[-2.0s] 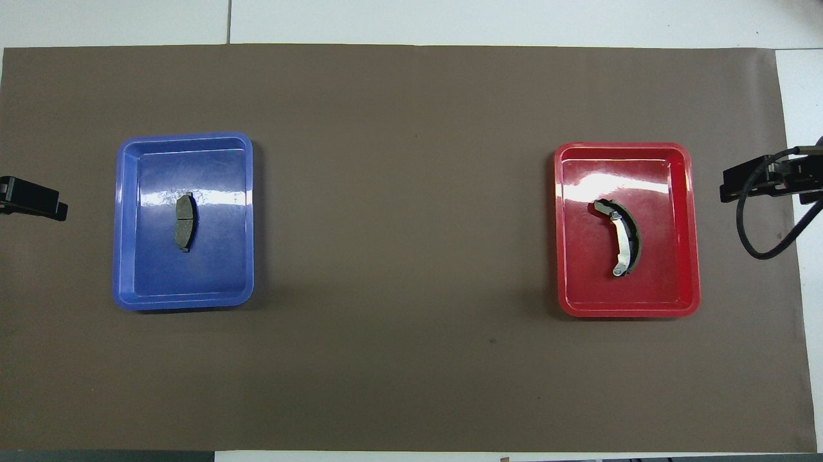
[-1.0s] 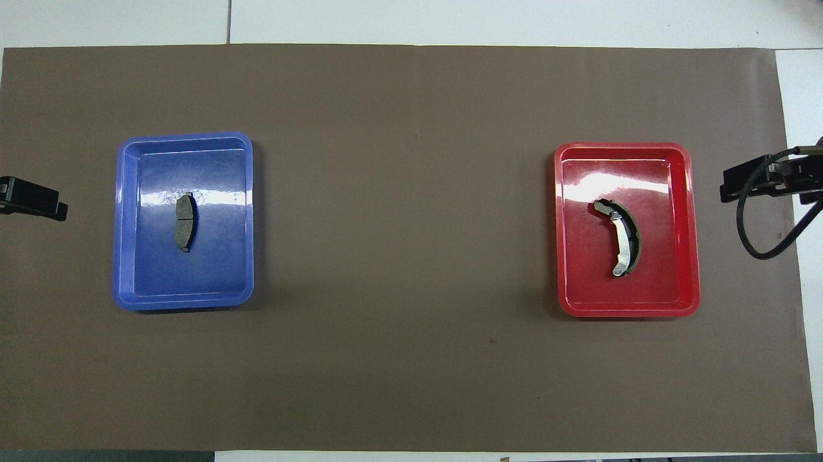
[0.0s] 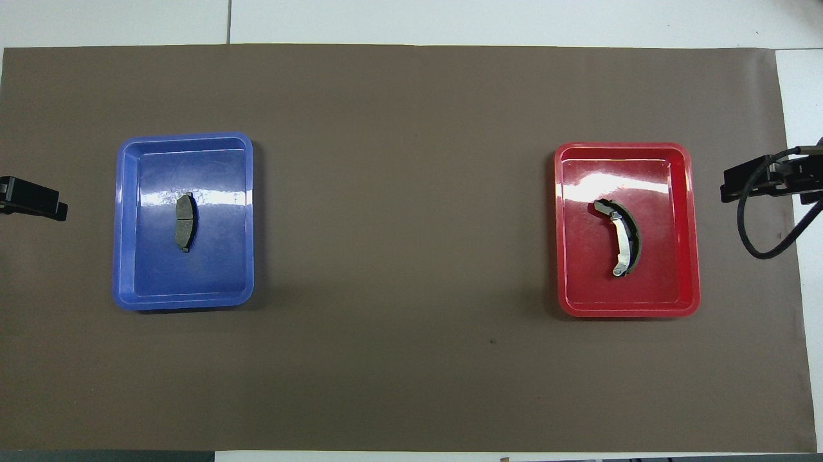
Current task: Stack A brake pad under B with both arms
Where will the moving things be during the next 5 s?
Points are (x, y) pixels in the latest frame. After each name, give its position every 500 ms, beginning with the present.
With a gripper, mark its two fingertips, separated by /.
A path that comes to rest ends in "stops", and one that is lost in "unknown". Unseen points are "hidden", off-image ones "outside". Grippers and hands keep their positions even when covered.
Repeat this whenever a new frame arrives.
small dark brake pad: (185, 222) (185, 222) (185, 222) (185, 222) (185, 222) (186, 219) (184, 213) (296, 228) hidden hidden hidden
robot's left gripper: (57, 211)/outside (58, 219)/outside (82, 200)/(17, 197) (173, 215)/(123, 210) (201, 224)/(160, 220) (201, 226)/(172, 223) (192, 215)/(173, 213) (298, 224)/(277, 223) (393, 240)/(374, 240) (409, 242)/(375, 241) (378, 226)/(334, 225)
robot's right gripper: (803, 195)/(727, 194) (803, 195)/(727, 194) (803, 195)/(727, 194) (803, 195)/(727, 194) (803, 195)/(727, 194) (803, 195)/(727, 194) (803, 195)/(727, 194) (764, 201)/(699, 198) (679, 223)/(631, 223) (658, 228)/(613, 231) (640, 231)/(601, 235)

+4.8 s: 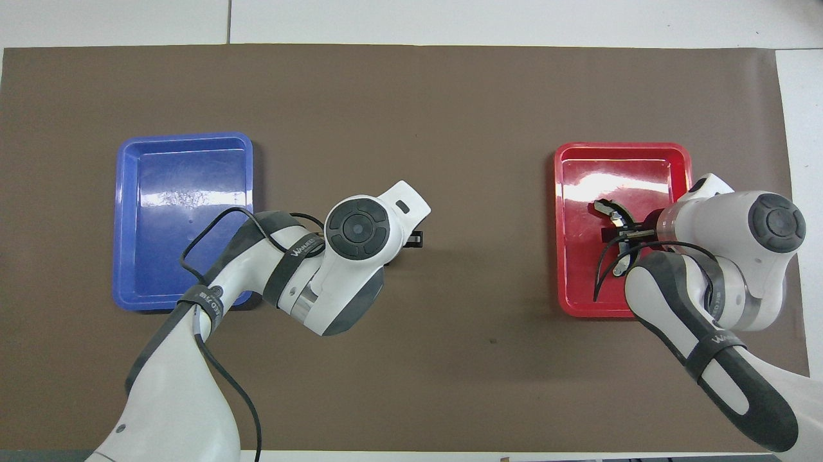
curved black and silver brake shoe: (621, 236) (617, 236) (617, 225) (564, 210) (464, 210) (408, 219) (391, 227) (389, 232) stops
robot's left gripper: (401, 238)/(363, 238) (299, 205)/(248, 205) (143, 198)/(87, 198) (55, 200)/outside (43, 206)/outside stops
robot's right gripper: (649, 230)/(608, 234) (634, 232)/(603, 236) (629, 230)/(609, 233) (586, 203)/(564, 203) (486, 216)/(464, 212) (419, 225)/(398, 220) (411, 232)/(390, 227) (411, 234)/(391, 231) stops

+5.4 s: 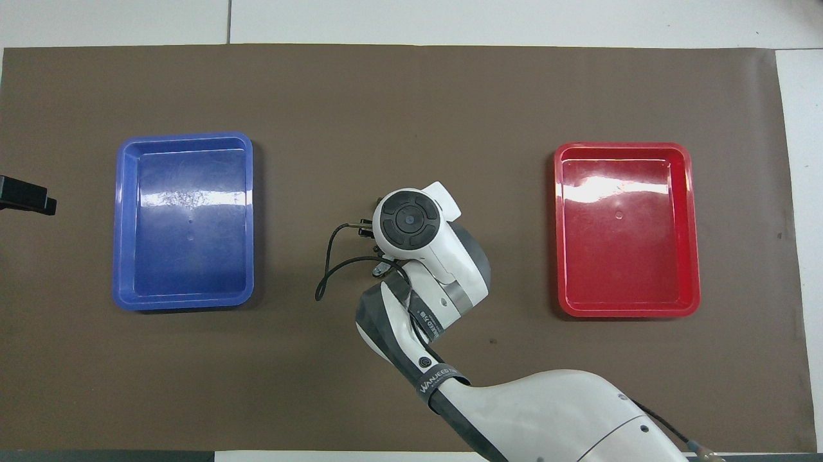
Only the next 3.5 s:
robot's right gripper: (419, 239)/(381, 233) (483, 193)/(433, 181) (629, 168)/(569, 158) (763, 198)/(692, 188) (805, 198)/(731, 188) (796, 200)/(721, 191) (805, 201)/(729, 201) (804, 200)/(728, 201)

